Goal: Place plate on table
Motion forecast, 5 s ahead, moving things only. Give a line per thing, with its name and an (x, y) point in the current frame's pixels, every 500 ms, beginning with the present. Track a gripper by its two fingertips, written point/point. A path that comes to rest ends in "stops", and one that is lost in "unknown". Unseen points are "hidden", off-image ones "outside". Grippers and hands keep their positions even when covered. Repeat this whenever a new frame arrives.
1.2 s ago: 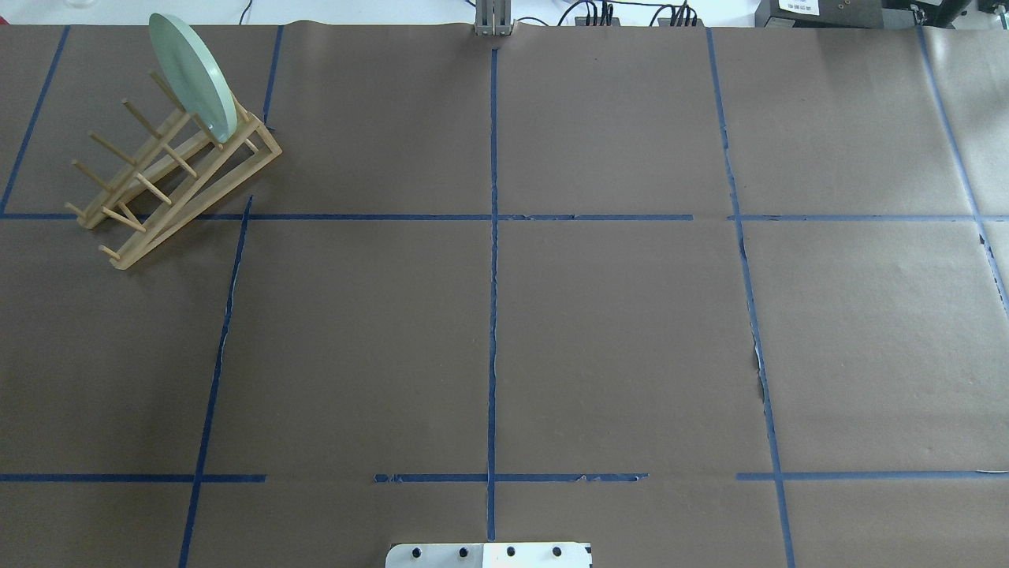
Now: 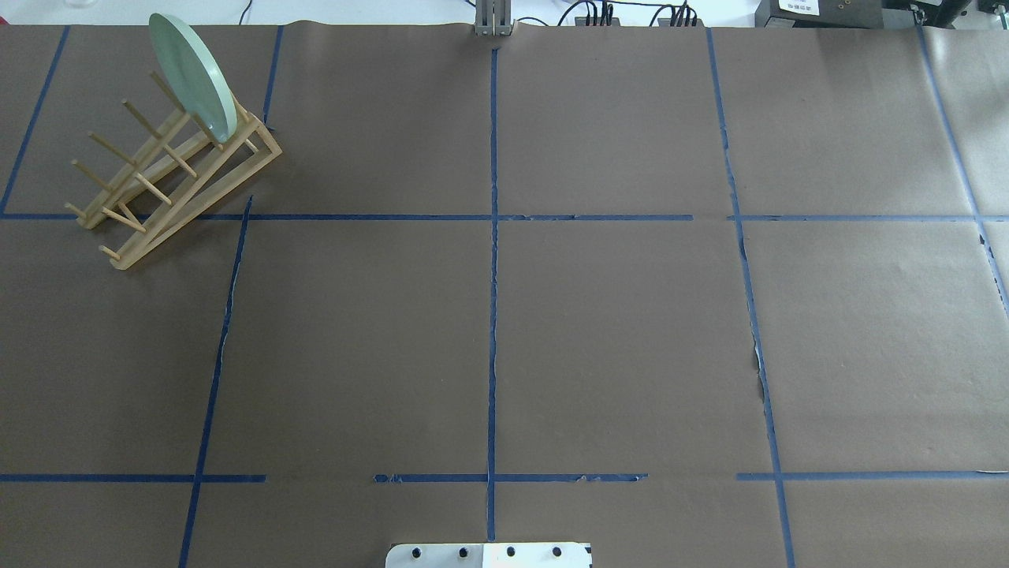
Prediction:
pale green plate: (192, 77) (192, 77) (192, 77) (192, 77) (192, 77) (191, 74) (180, 39) (185, 16) (267, 91) (323, 183) (319, 298)
robot's left gripper: outside outside (4, 45)/(44, 14) (122, 37)/outside (160, 54)/outside (175, 31)/(178, 16) outside outside outside (358, 140)/(362, 137) (361, 269)/(366, 268)

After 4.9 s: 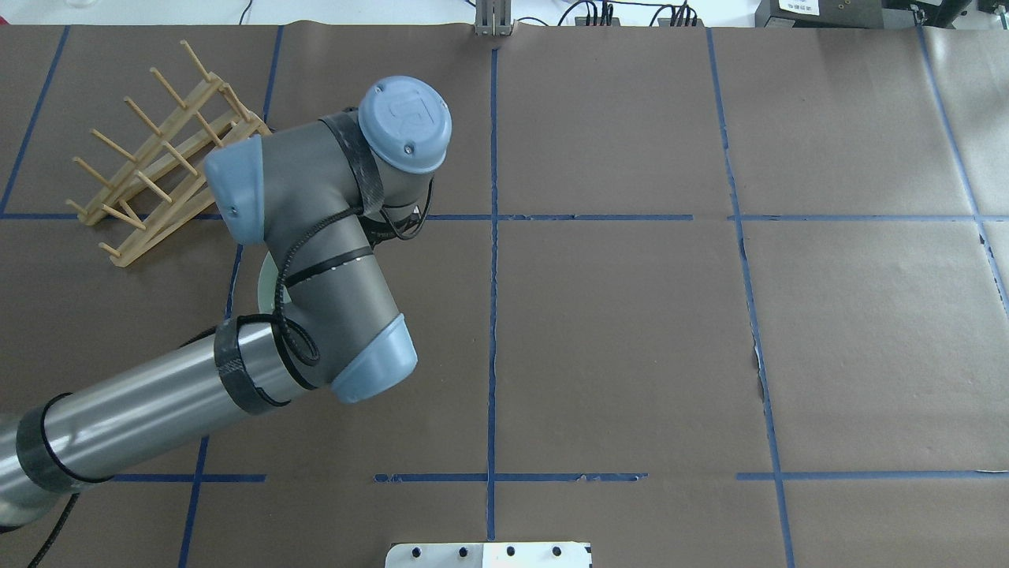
pale green plate: (318, 284) (325, 336) (341, 344) stops
robot's left gripper: (362, 246)/(366, 245) (374, 314)/(379, 313) (391, 313)/(407, 311) (367, 268)/(431, 258) (236, 146)/(310, 150) outside outside outside outside outside outside

